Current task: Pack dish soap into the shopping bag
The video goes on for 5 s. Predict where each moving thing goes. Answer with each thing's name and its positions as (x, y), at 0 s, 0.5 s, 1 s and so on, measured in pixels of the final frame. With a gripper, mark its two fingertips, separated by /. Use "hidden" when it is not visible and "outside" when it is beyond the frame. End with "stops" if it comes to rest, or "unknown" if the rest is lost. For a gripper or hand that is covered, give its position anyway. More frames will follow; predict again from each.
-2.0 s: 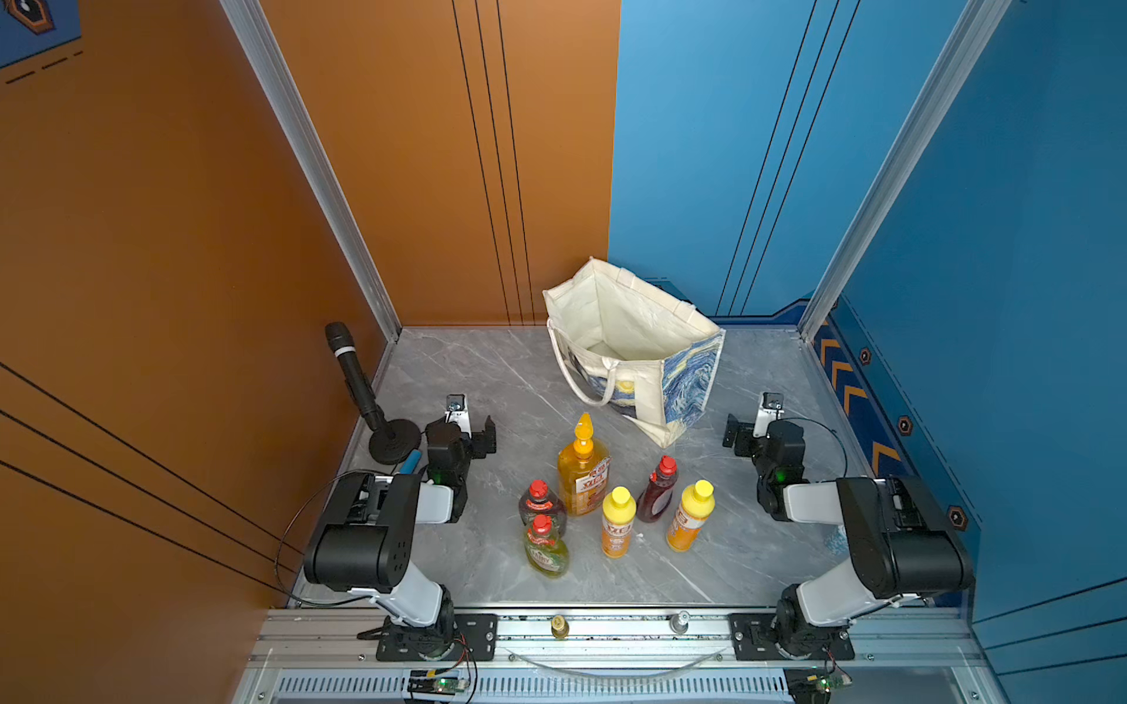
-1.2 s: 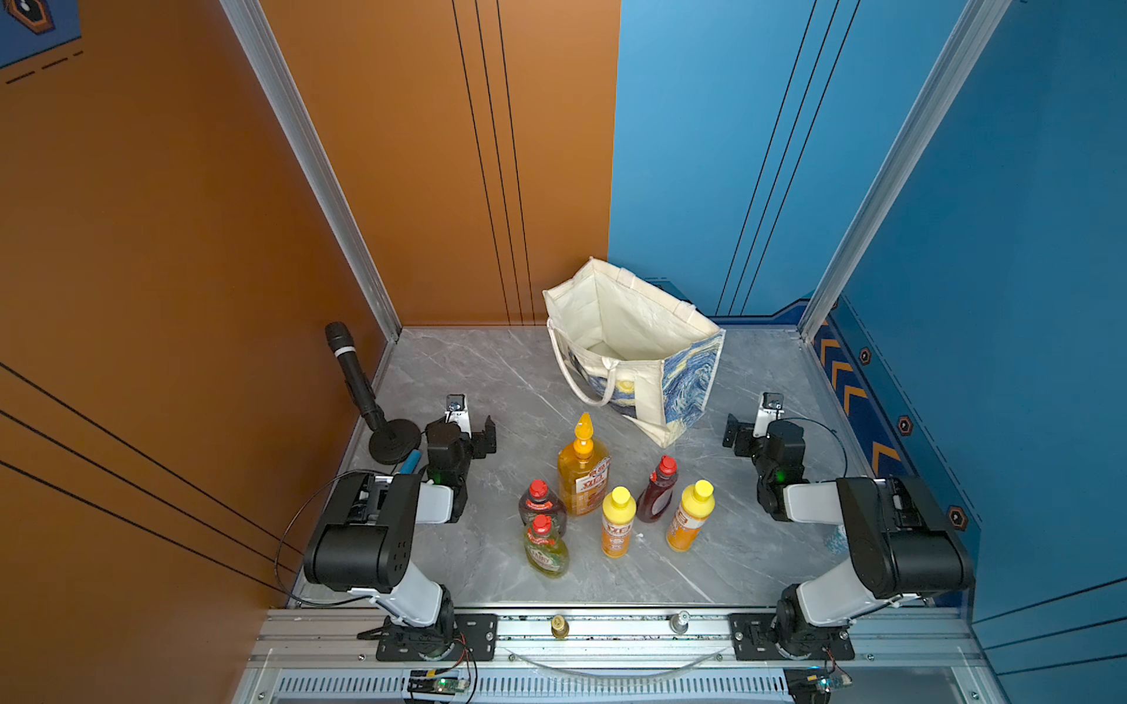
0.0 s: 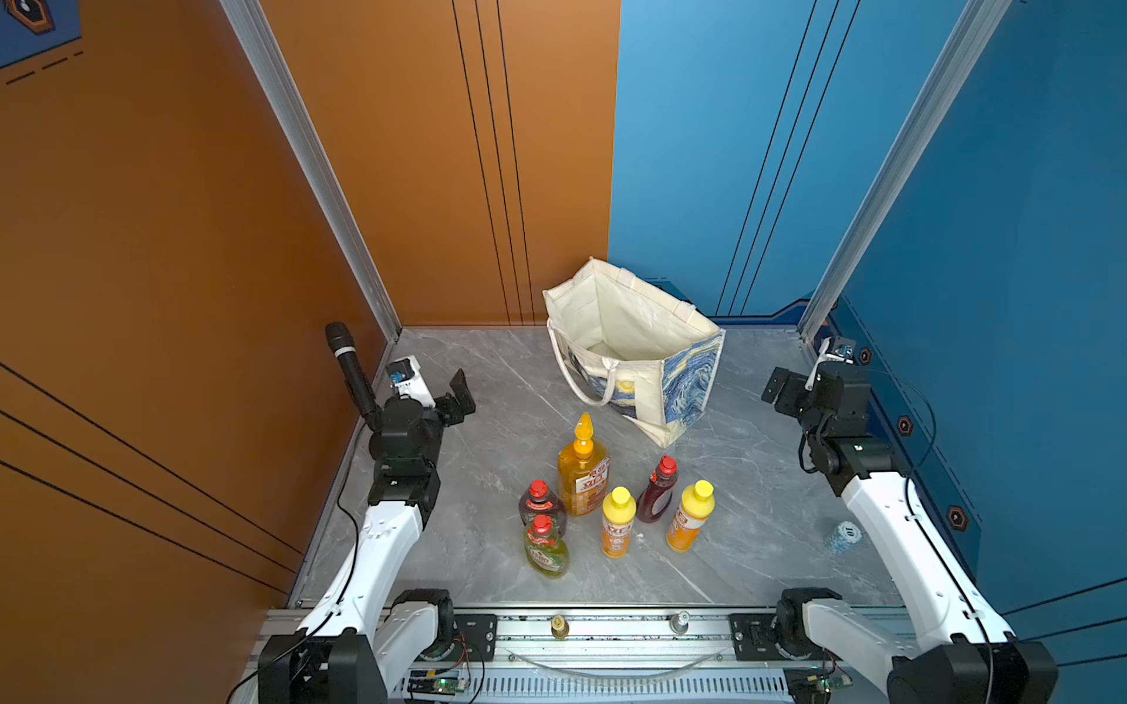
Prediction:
cream canvas shopping bag: (636, 348) (636, 348) (636, 349) (644, 352) (688, 381) (687, 391) stops
robot's left gripper: (416, 385)/(461, 373) (490, 344)/(530, 328) (531, 338)/(570, 324) (574, 346)/(576, 345) (612, 372)/(613, 372) (600, 367)/(632, 360) (542, 363)/(582, 351) (472, 394)/(512, 376) (461, 405)/(500, 385) stops
robot's right gripper: (775, 372)/(826, 388) (714, 343)/(763, 348) (696, 317)/(741, 322) (701, 334)/(718, 335) (764, 365)/(785, 368) (759, 366)/(797, 370) (673, 414)/(714, 395) (594, 464)/(632, 435) (579, 469)/(615, 444) (577, 460)/(610, 440) (575, 453)/(603, 435)

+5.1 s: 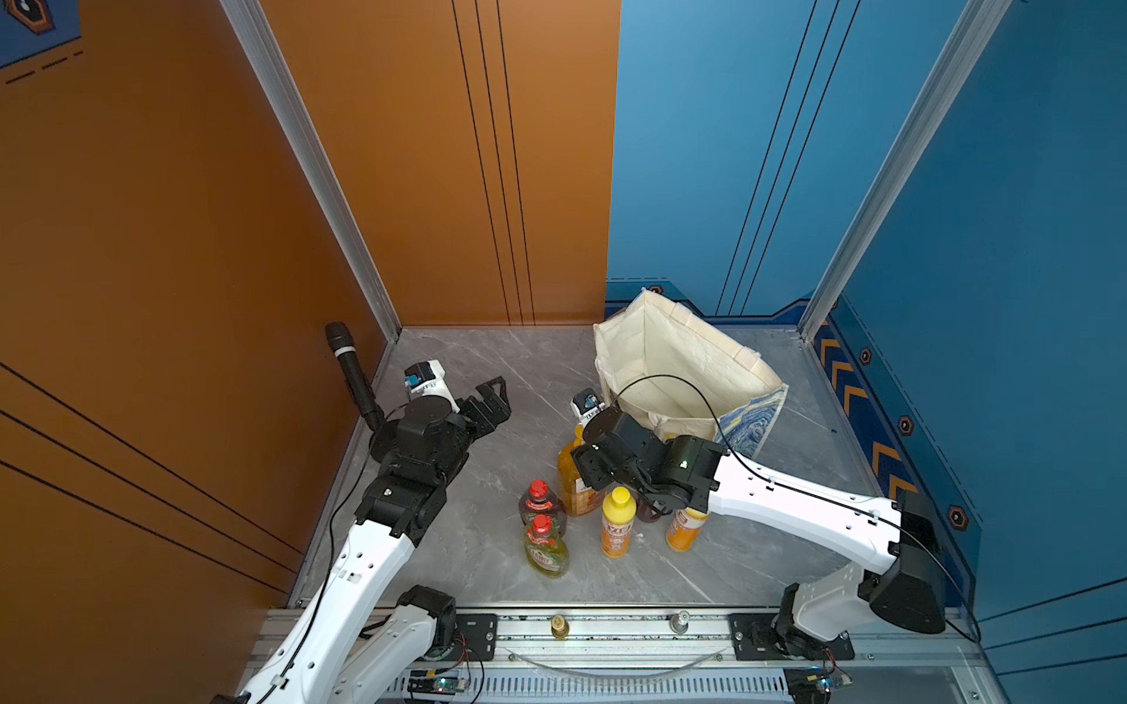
large amber pump soap bottle: (583, 470) (583, 470) (579, 469) (572, 448) (568, 413) (587, 366) (635, 321) (664, 315) (646, 336) (641, 348) (641, 359)
robot's left gripper: (464, 401)/(502, 380) (465, 400)/(503, 380) (466, 401)/(504, 380) (468, 400)/(505, 381) (474, 404)/(512, 387) (476, 404)/(514, 387) (490, 403)/(529, 389) (551, 386)/(589, 378) (583, 389)/(613, 382) (613, 380)/(615, 380) (621, 377)/(622, 377)
robot's right gripper: (574, 453)/(602, 435) (569, 451)/(592, 436) (567, 448)/(582, 438) (559, 437)/(573, 424) (548, 390)/(563, 377) (565, 325)/(582, 313) (637, 268)/(655, 262) (668, 262)/(686, 258) (643, 298)/(658, 293) (636, 312)/(650, 306) (633, 329)/(646, 324)

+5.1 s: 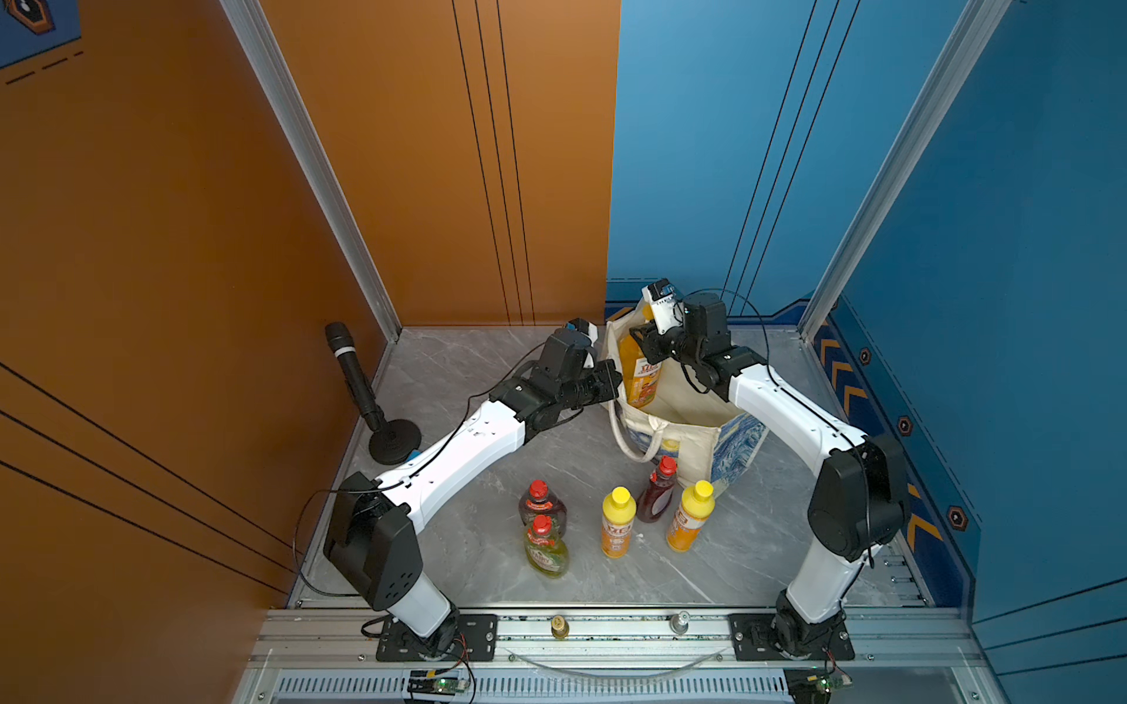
robot's left gripper: (621, 377)/(622, 377) (622, 379)/(623, 378) (615, 377)/(616, 377) (616, 378)/(617, 378) (617, 378)/(618, 378) (611, 385)/(626, 379) (600, 387)/(629, 375) (567, 383)/(602, 374) (521, 387)/(557, 379) (499, 394)/(532, 382) (499, 396)/(532, 382)
robot's right gripper: (631, 329)/(644, 323) (622, 329)/(635, 322) (624, 343)/(636, 336) (620, 342)/(633, 336) (618, 338)/(631, 331) (609, 327)/(639, 312) (640, 297)/(689, 285) (711, 341)/(769, 341) (742, 420)/(800, 423) (688, 477)/(740, 463) (689, 493)/(739, 483)

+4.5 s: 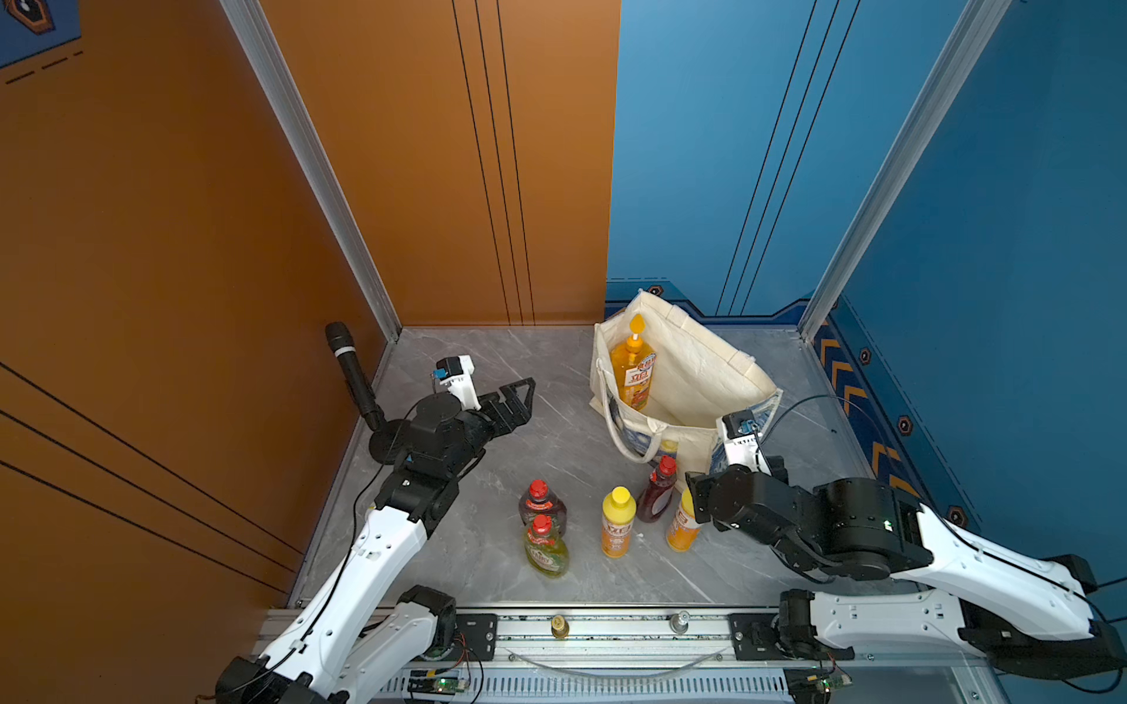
orange soap bottle with yellow cap: (690, 516) (690, 516) (690, 516) (690, 516) (690, 516) (692, 516) (701, 505) (713, 491) (705, 443) (690, 384) (680, 350)
robot's left gripper: (499, 394)/(532, 382) (499, 396)/(532, 382) (498, 399)/(530, 385) (498, 398)/(531, 384) (500, 398)/(533, 385) (505, 400)/(538, 388) (507, 401)/(540, 388) (528, 397)/(562, 386) (564, 394)/(602, 390) (584, 387)/(621, 386) (599, 393)/(619, 393)
robot's right gripper: (688, 477)/(740, 463) (689, 493)/(739, 483) (684, 503)/(733, 494) (679, 499)/(721, 493) (677, 503)/(712, 498) (678, 499)/(708, 494) (686, 500)/(712, 495) (705, 469)/(732, 463) (708, 417)/(733, 409) (700, 337)/(724, 335) (679, 311)/(703, 309)

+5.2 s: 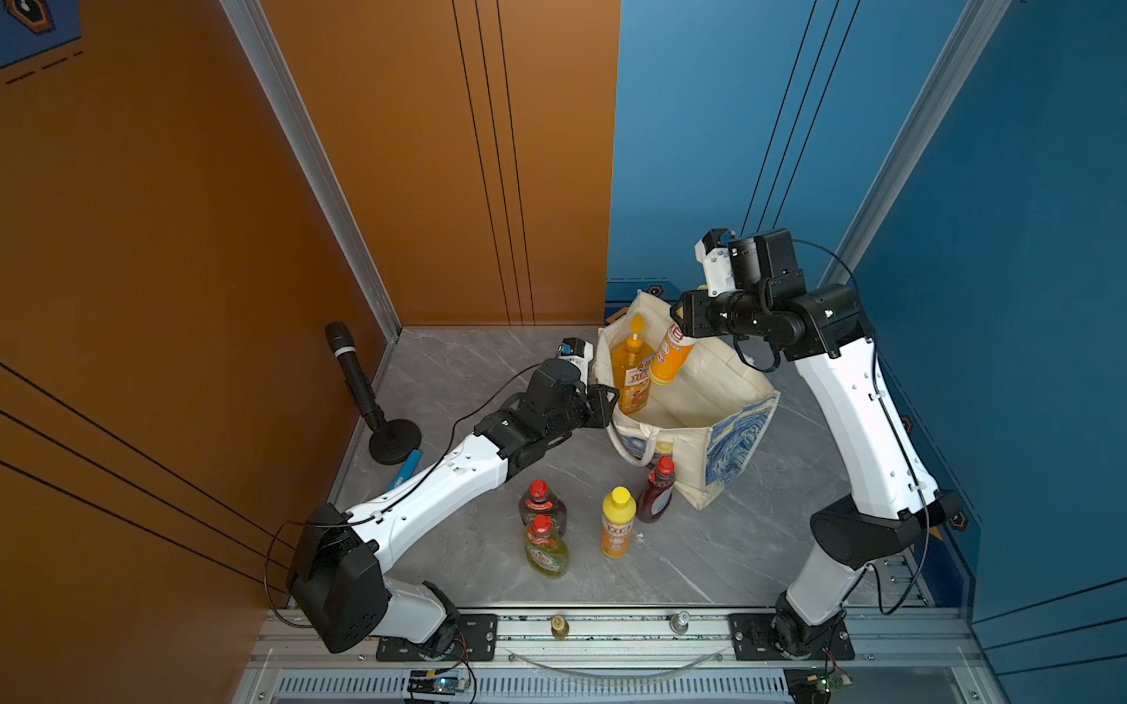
orange soap bottle with yellow cap: (678, 343) (667, 364) (665, 369) (664, 373) (664, 374) stops
robot's left gripper: (604, 393)/(619, 393) (608, 391)/(622, 391) (610, 393)/(623, 393) (610, 395)/(623, 395) (610, 395)/(623, 395) (609, 394)/(623, 394) (608, 395)/(624, 395) (609, 400)/(626, 400) (601, 400)/(632, 402) (574, 399)/(617, 405) (509, 411)/(554, 411)
robot's right gripper: (673, 311)/(698, 309) (655, 342)/(677, 338) (650, 345)/(672, 341) (648, 340)/(669, 337) (651, 342)/(671, 340) (649, 343)/(669, 341) (638, 347)/(670, 342) (643, 340)/(679, 333) (653, 320)/(700, 315) (646, 351)/(698, 337) (616, 456)/(665, 424)

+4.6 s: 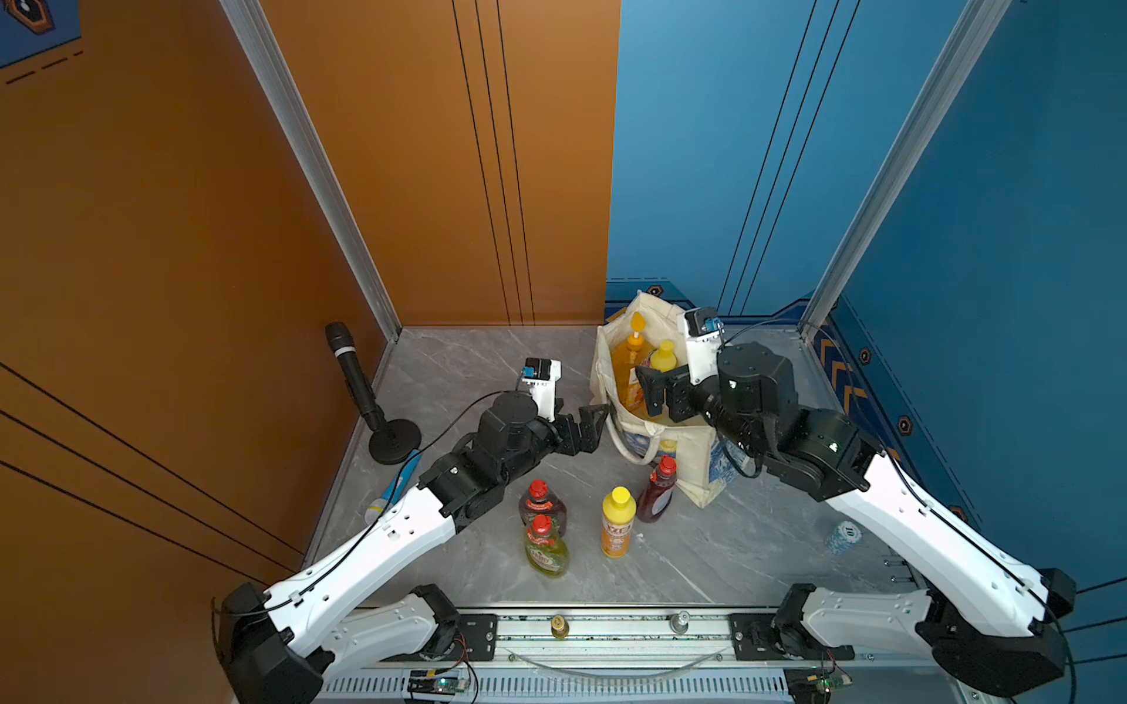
orange soap bottle with yellow cap: (616, 523) (616, 523) (616, 523) (616, 523) (616, 523) (616, 522) (615, 517) (610, 499) (608, 473) (611, 439) (617, 409)
robot's left gripper: (564, 402)/(607, 408) (500, 412)/(546, 411) (485, 420)/(530, 414) (485, 421)/(529, 413) (490, 423)/(533, 415) (493, 422)/(535, 415) (497, 421)/(539, 414) (498, 421)/(541, 416) (503, 421)/(545, 417) (515, 425)/(557, 423) (520, 422)/(562, 421)
robot's right gripper: (638, 369)/(691, 351) (612, 471)/(659, 438) (607, 507)/(648, 475) (605, 519)/(639, 491) (602, 519)/(631, 497) (604, 516)/(626, 499) (598, 512)/(619, 495) (598, 490)/(619, 474) (595, 462)/(618, 446) (602, 423)/(627, 410) (607, 388)/(632, 376)

